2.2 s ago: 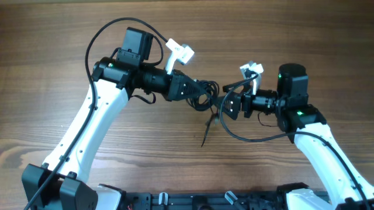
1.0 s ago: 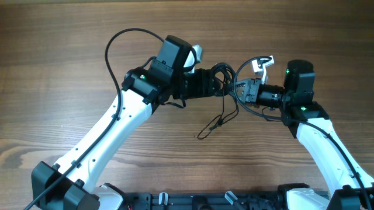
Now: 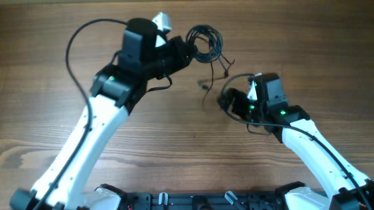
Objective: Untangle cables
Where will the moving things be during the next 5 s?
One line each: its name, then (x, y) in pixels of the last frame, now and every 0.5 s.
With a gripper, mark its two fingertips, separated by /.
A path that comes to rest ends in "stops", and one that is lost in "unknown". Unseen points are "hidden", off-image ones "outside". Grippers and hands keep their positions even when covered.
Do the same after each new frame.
thin black cable: (208, 52) (212, 61) (215, 70) (213, 75) (214, 81) (226, 92) (228, 94) (217, 88) (214, 94) (216, 108) (219, 112)
coiled black USB cable: (207, 50) (211, 59) (215, 68) (211, 72) (212, 77) (227, 89) (231, 92) (219, 93) (214, 101) (218, 113) (222, 117)
robot's left gripper: (195, 49)/(195, 49) (178, 69)/(179, 69) (204, 73)/(204, 73) (201, 62)/(201, 62) (198, 61)/(198, 61) (216, 77)/(216, 77) (227, 88)/(227, 88) (209, 80)/(209, 80) (213, 88)/(213, 88) (205, 74)/(218, 99) (199, 78)/(215, 99)
robot's right gripper: (219, 100)/(240, 111) (226, 104)/(250, 108) (231, 111)/(256, 96) (206, 87)/(212, 81) (212, 99)/(212, 99) (224, 92)/(224, 92) (227, 85)/(227, 85) (233, 92)/(252, 97) (231, 96)/(247, 83) (224, 101)/(224, 100) (222, 111)/(222, 111)

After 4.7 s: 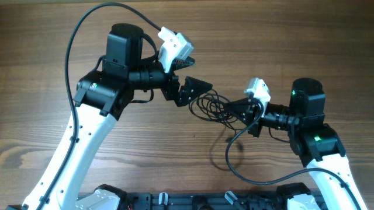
thin black cable: (216, 113) (221, 112) (226, 111) (229, 111) (229, 112) (227, 109) (228, 109) (239, 117) (230, 117) (226, 110) (227, 110)
coiled black USB cable: (219, 117) (224, 118) (229, 118) (233, 119) (233, 120) (233, 118) (234, 118) (244, 126) (249, 123) stops
robot's left gripper: (195, 63)/(211, 87) (194, 84)/(213, 103) (174, 78)/(199, 82) (193, 82)/(215, 90) (183, 72)/(206, 83) (201, 89)/(217, 106) (179, 85)/(179, 85) (127, 78)/(127, 78) (129, 68)/(139, 62) (177, 82)/(202, 78) (221, 97)/(238, 93)
robot's right gripper: (225, 107)/(225, 106) (224, 112)/(224, 112) (245, 94)/(245, 93) (244, 100)/(244, 100) (244, 100)/(244, 100) (243, 105)/(243, 105) (250, 96)/(250, 95) (279, 113)/(279, 113) (280, 101)/(300, 120) (256, 105)/(273, 112) (265, 104)/(283, 119)

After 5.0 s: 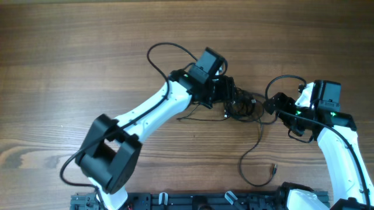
thin black cable: (227, 110) (227, 110) (227, 110) (227, 110) (227, 109) (192, 77) (202, 91) (202, 89) (211, 76) (178, 74) (157, 88)
coiled black USB cable: (249, 120) (249, 120) (249, 120) (249, 120) (249, 120) (207, 85) (212, 93) (213, 92) (234, 82) (255, 98) (269, 107)
robot's left gripper: (221, 97)/(238, 93) (232, 110)/(246, 104) (233, 110)/(244, 104) (232, 106)/(241, 102) (233, 102)/(233, 102) (218, 57)/(218, 57) (213, 66)/(213, 66) (215, 60)/(215, 60) (197, 60)/(197, 60) (122, 50)/(122, 50) (71, 59)/(71, 59)
robot's right gripper: (265, 104)/(283, 119) (266, 103)/(285, 120) (266, 103)/(285, 120) (265, 106)/(284, 123) (265, 108)/(284, 126) (248, 102)/(260, 111) (230, 86)/(239, 88) (203, 107)/(216, 91) (239, 79)/(239, 79) (301, 84)/(302, 84) (317, 89)/(317, 89)

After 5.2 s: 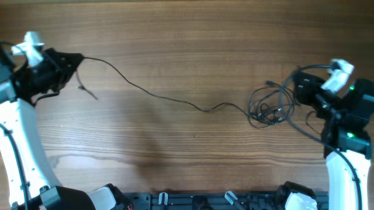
thin black cable: (160, 94) (171, 104) (178, 109) (180, 108) (181, 106) (181, 105) (180, 105) (179, 102) (185, 98) (186, 96) (186, 93)
robot's left gripper: (85, 57)/(85, 57) (137, 59)/(137, 59) (151, 63)/(151, 63) (155, 62)/(155, 62) (155, 56)/(155, 56) (150, 55)/(150, 55) (154, 58)/(154, 58) (173, 62)/(173, 62) (178, 74)/(179, 70) (151, 74)/(172, 58) (142, 76)/(167, 65)
robot's right gripper: (289, 72)/(294, 73) (273, 99)/(292, 119) (279, 104)/(296, 130) (253, 85)/(273, 96) (215, 108)/(234, 109) (204, 117)/(228, 116) (191, 121)/(211, 112) (189, 116)/(210, 106) (185, 103)/(208, 102) (197, 103)/(220, 111) (196, 94)/(200, 97)

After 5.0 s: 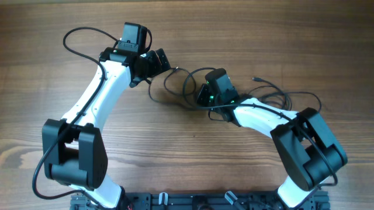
thin black cable: (186, 93) (185, 84) (191, 85) (181, 88) (178, 90) (193, 92) (198, 92) (200, 94) (206, 99) (301, 62) hidden
robot's right gripper: (196, 94)/(200, 97) (200, 71)/(201, 71) (197, 65)/(197, 64) (188, 82)/(209, 70) (193, 89)/(197, 86) (219, 93)/(221, 92) (199, 99)/(224, 107) (210, 106)/(219, 124) (225, 110)/(225, 111) (297, 33)/(297, 33) outside

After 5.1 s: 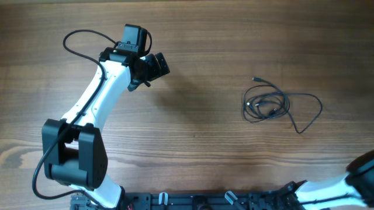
thin black cable: hidden hidden (372, 116) (365, 101) (363, 98) stops
coiled black USB cable: (274, 105) (274, 105) (274, 105) (274, 105) (274, 105) (274, 105) (274, 105) (274, 105) (251, 106) (228, 107) (205, 109)
robot's left gripper: (141, 81)/(165, 69) (141, 81)/(165, 69) (141, 81)/(165, 69) (141, 81)/(165, 69) (141, 81)/(165, 69) (140, 86)/(165, 74) (140, 86)/(165, 75) (156, 89)/(181, 81) (129, 88)/(150, 72) (128, 89)/(148, 71) (129, 92)/(149, 73)
robot's right gripper: outside outside outside (321, 62)/(338, 84) (276, 98)/(276, 99) (230, 104)/(254, 114) (306, 103)/(330, 129) (291, 115)/(291, 115) (206, 110)/(206, 110) (196, 78)/(197, 78) (219, 91)/(248, 90)

